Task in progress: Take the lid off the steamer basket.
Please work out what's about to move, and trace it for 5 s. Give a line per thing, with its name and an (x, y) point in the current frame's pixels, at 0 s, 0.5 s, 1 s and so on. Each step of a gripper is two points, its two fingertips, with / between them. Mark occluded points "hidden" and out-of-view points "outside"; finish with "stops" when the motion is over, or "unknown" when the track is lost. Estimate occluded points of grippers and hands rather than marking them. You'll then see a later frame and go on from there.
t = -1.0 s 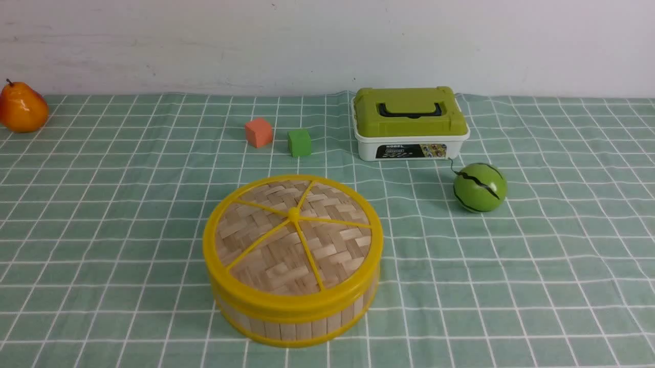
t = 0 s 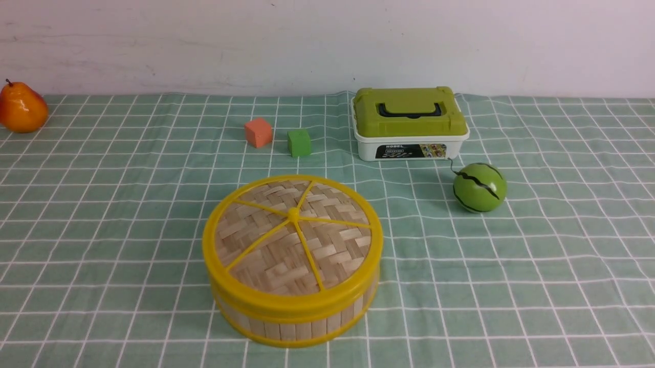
yellow-rimmed woven steamer lid: (294, 239) (294, 239) (294, 239) (294, 239) (294, 239) (294, 239) (294, 239) (311, 215) (329, 191) (376, 209) (444, 255)
robot's right gripper: outside outside outside outside outside (549, 212)/(551, 211) (333, 198)/(348, 185) (271, 229)/(299, 208) (288, 212)/(294, 207) (445, 124)/(452, 120) (514, 251)/(521, 248)

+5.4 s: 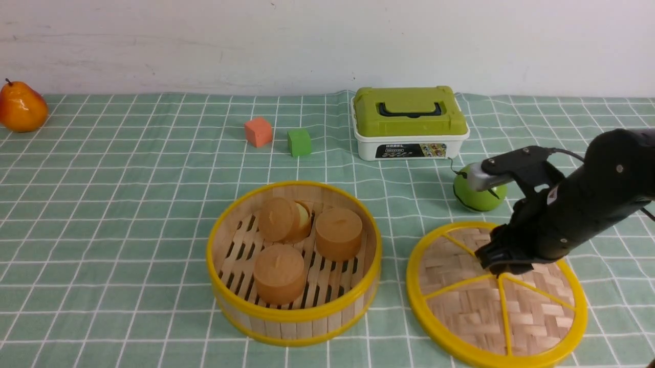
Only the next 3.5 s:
robot's right gripper: (489, 268)/(507, 261) (593, 155)/(597, 154) outside outside outside outside stops

